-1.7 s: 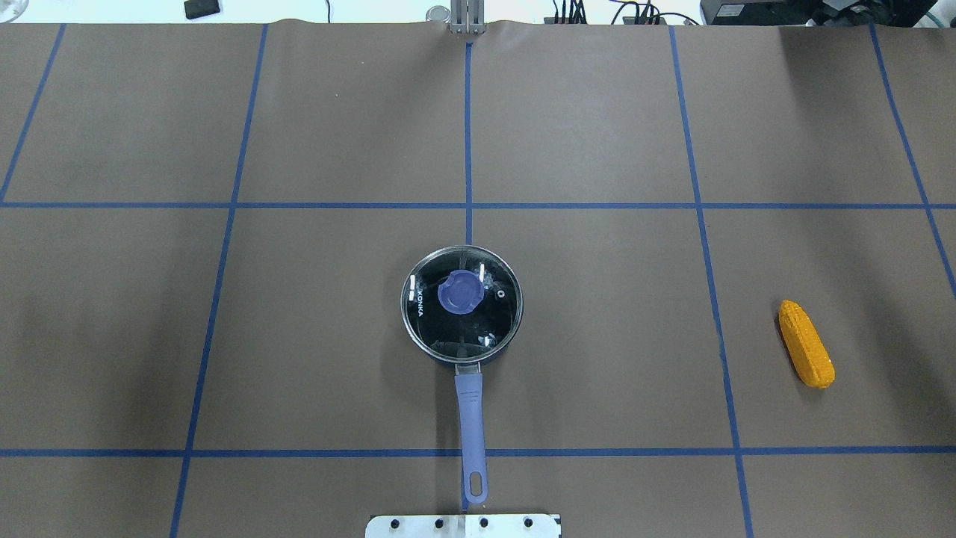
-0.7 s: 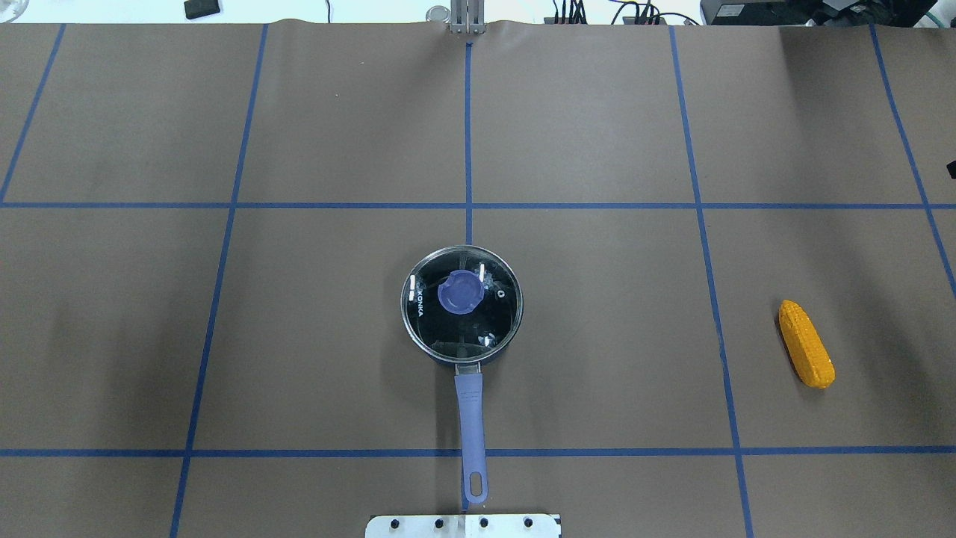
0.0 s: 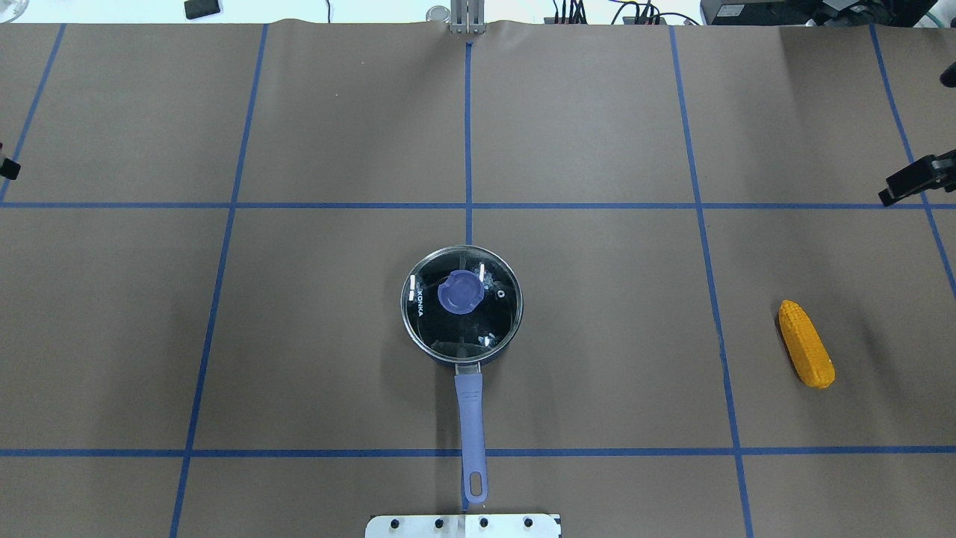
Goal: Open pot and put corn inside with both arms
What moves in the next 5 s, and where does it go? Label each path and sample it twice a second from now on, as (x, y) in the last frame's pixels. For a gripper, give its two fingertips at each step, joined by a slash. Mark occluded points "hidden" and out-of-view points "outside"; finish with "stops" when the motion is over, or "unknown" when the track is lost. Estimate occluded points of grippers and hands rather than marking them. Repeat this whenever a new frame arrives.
yellow corn cob: (805, 344) (805, 344) (805, 344) (805, 344) (806, 344) (806, 344) (807, 344) (807, 344) (804, 341) (782, 314) (737, 273)
robot's left gripper: outside/(34, 161) (101, 141)/(167, 139) (220, 169)/(286, 164) (265, 189)/(331, 183) (275, 196)/(341, 192) (276, 196)/(342, 192) (276, 196)/(342, 192) (276, 196)/(342, 192) (277, 195)/(343, 191) (298, 203)/(365, 198) (361, 249)/(427, 248)
robot's right gripper: (864, 215)/(921, 202) (791, 265)/(850, 257) (783, 307)/(839, 294) (781, 321)/(832, 305) (783, 330)/(833, 313) (792, 339)/(840, 320) (795, 343)/(830, 328) (792, 345)/(823, 332) (792, 341)/(810, 334) (776, 317)/(794, 311) (722, 265)/(742, 260)

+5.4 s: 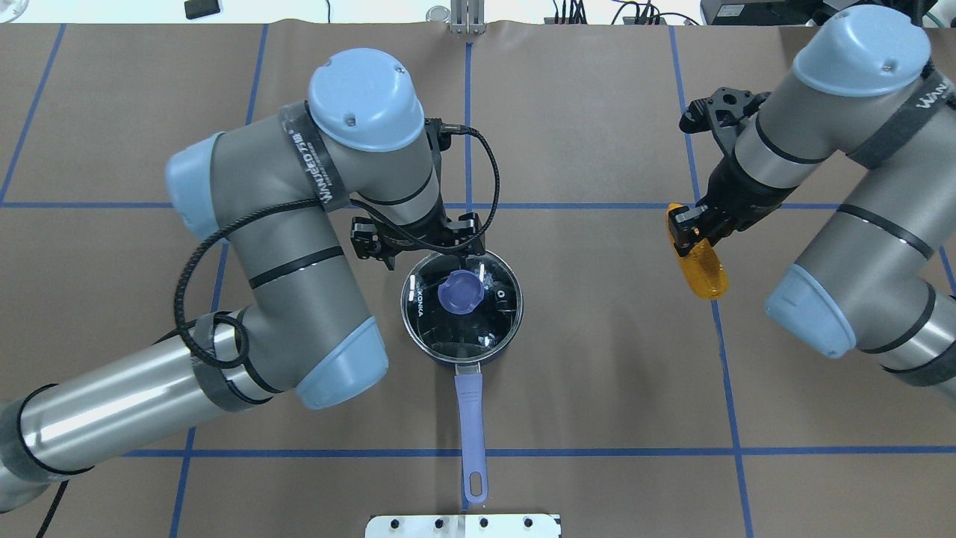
glass lid with blue knob: (462, 303) (462, 303) (462, 303) (451, 296) (429, 281) (406, 266) (371, 251) (331, 245) (285, 249) (194, 260) (145, 267)
yellow corn cob: (696, 253) (681, 256) (677, 259) (661, 263) (628, 271) (594, 279) (545, 286) (486, 298) (467, 310) (476, 315) (476, 315)
robot's left gripper: (394, 262)/(459, 261) (435, 283)/(498, 280) (437, 289)/(499, 286) (436, 293)/(492, 290) (445, 292)/(488, 290) (421, 262)/(467, 258) (336, 235)/(381, 235) (304, 227)/(349, 229) (264, 236)/(307, 240) (161, 246)/(201, 253) (113, 252)/(149, 260)
robot's right gripper: (683, 250)/(704, 244) (665, 253)/(686, 247) (663, 257)/(684, 251) (662, 259)/(683, 253) (658, 260)/(679, 253) (607, 271)/(629, 264) (527, 282)/(549, 278) (464, 281)/(487, 278) (441, 286)/(499, 278) (450, 275)/(509, 266) (468, 256)/(527, 247)

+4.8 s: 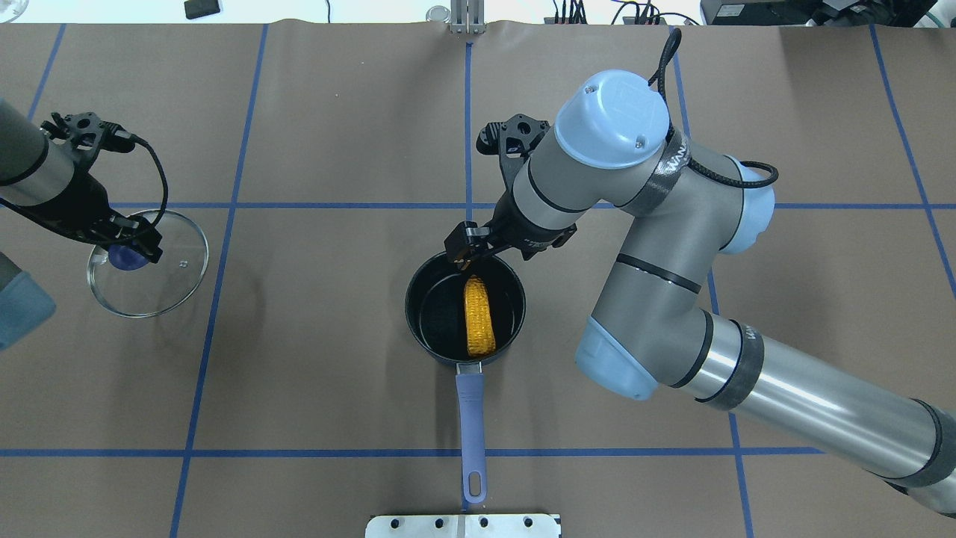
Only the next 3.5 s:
robot's left gripper: (119, 248)/(157, 256) (115, 255)/(149, 262) (91, 243)/(141, 253) outside outside outside outside outside
robot's right gripper: (463, 262)/(522, 254) (470, 251)/(529, 243) (479, 232)/(539, 225) (560, 175)/(619, 171) (706, 139)/(772, 125) (825, 124)/(890, 115) (915, 181)/outside outside

